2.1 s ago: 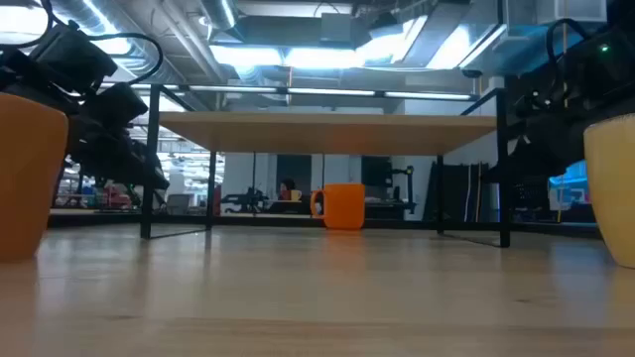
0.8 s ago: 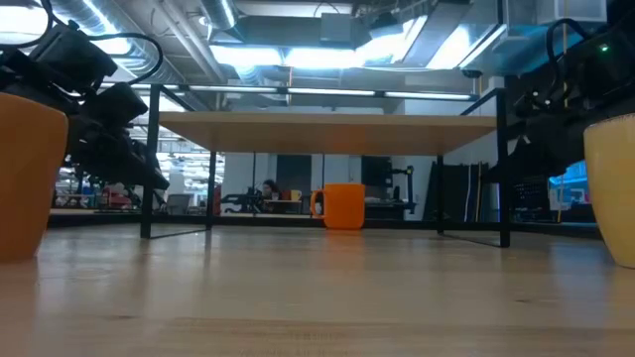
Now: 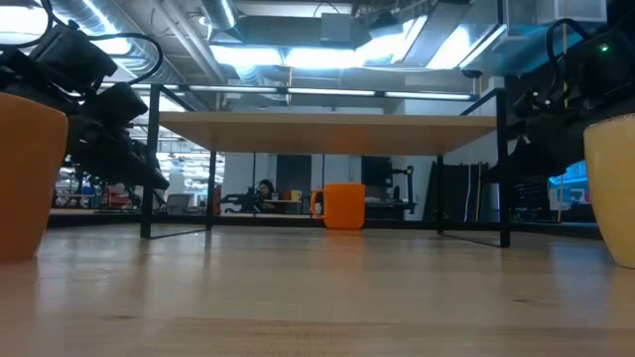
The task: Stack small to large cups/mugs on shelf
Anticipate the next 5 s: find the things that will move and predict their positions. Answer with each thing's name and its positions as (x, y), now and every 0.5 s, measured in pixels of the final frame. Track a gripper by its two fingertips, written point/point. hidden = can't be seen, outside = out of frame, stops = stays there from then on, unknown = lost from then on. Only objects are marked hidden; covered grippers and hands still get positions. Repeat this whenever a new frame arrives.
robot's left gripper: (167, 186)/(165, 186) (167, 186)/(165, 186) (193, 135)/(192, 134) (176, 173)/(175, 172) (168, 147)/(168, 147) (180, 72)/(181, 70) (194, 10)/(194, 6) outside outside outside (280, 29)/(281, 27)

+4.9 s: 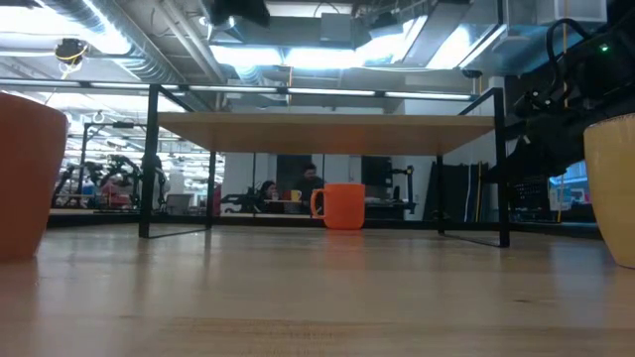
small bright orange mug: (341, 206) (341, 206) (341, 206) (341, 206) (340, 206) (338, 205) (334, 205) (334, 205) (311, 159) (290, 111) (283, 65)
robot's left gripper: (267, 24)/(268, 22) (314, 66)/(315, 64) (319, 145)/(320, 144) (332, 155)/(334, 153) (330, 179)/(333, 177) (329, 191)/(332, 190) (333, 192)/(335, 192) (334, 192)/(334, 192) (324, 157)/(324, 157) (284, 102)/(284, 102) (271, 65)/(271, 65)

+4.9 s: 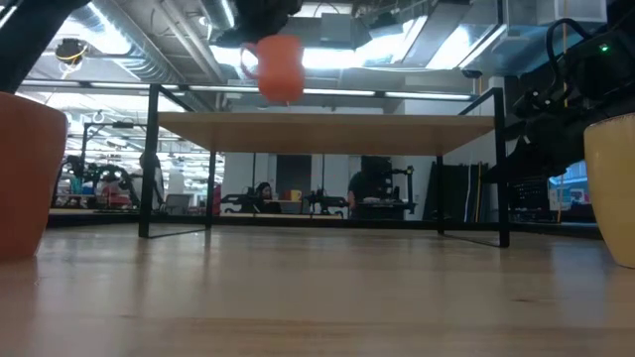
small bright orange mug: (278, 68) (292, 54) (265, 47) (250, 61) (243, 76) (239, 83) (240, 84) stops
robot's left gripper: (268, 68)/(268, 68) (278, 63)/(278, 63) (234, 41)/(235, 41) (226, 53)/(226, 53) (216, 76)/(217, 76) (211, 81)/(214, 81) (207, 78)/(219, 78) (231, 37)/(244, 34) outside outside outside

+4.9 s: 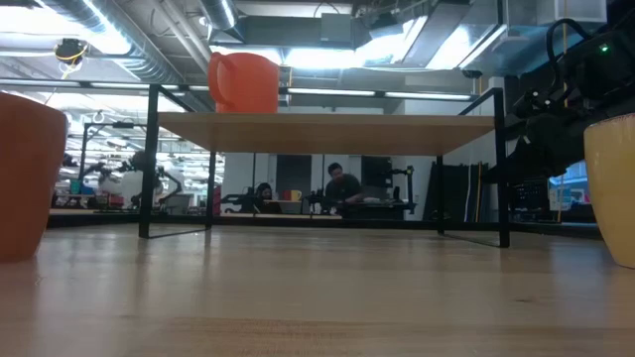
robot's left gripper: outside outside outside outside outside (157, 24)/(156, 18) (190, 63)/(190, 62) (208, 81)/(208, 81) (209, 79)/(209, 79) (214, 73)/(214, 72) (213, 89)/(213, 88)
robot's right gripper: (477, 180)/(477, 180) (477, 180)/(477, 180) (477, 180)/(477, 180) (461, 77)/(461, 79) outside outside outside outside (285, 45)/(285, 45) (297, 80)/(297, 80) (294, 87)/(294, 87)

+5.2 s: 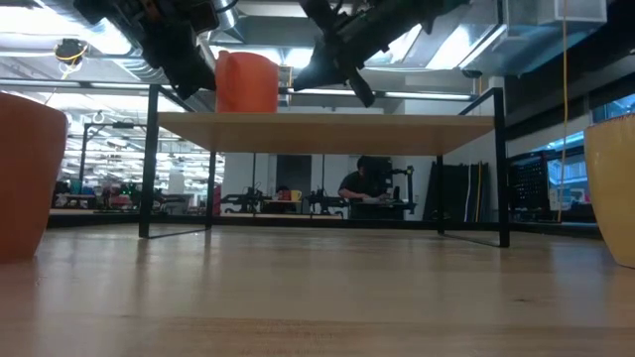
robot's left gripper: (216, 86)/(216, 86) (216, 85)/(216, 85) (215, 84)/(215, 84) (208, 90)/(208, 89) (177, 58)/(176, 57) (55, 93)/(49, 86) (20, 88)/(14, 71) outside outside outside outside
robot's right gripper: (290, 86)/(290, 86) (285, 84)/(285, 84) (271, 81)/(271, 81) (270, 83)/(270, 83) (272, 59)/(272, 59) outside outside outside outside outside outside

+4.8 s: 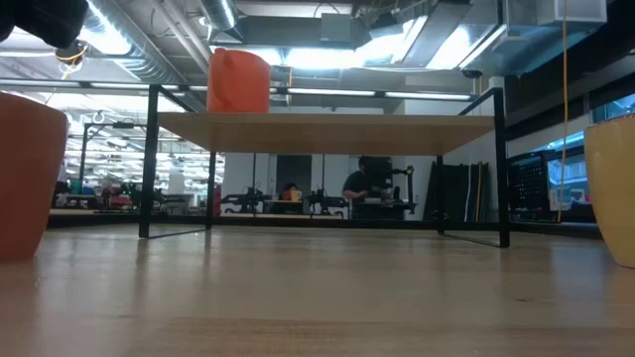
tall terracotta mug: (14, 175) (14, 175) (16, 173) (14, 158) (29, 115) (164, 8) (293, 9) (324, 37) (325, 67) (320, 76) (317, 80)
robot's left gripper: outside outside outside outside outside outside outside (300, 39)/(302, 38) (303, 72)/(305, 71) (299, 80)/(300, 79) (294, 87)/(296, 86)

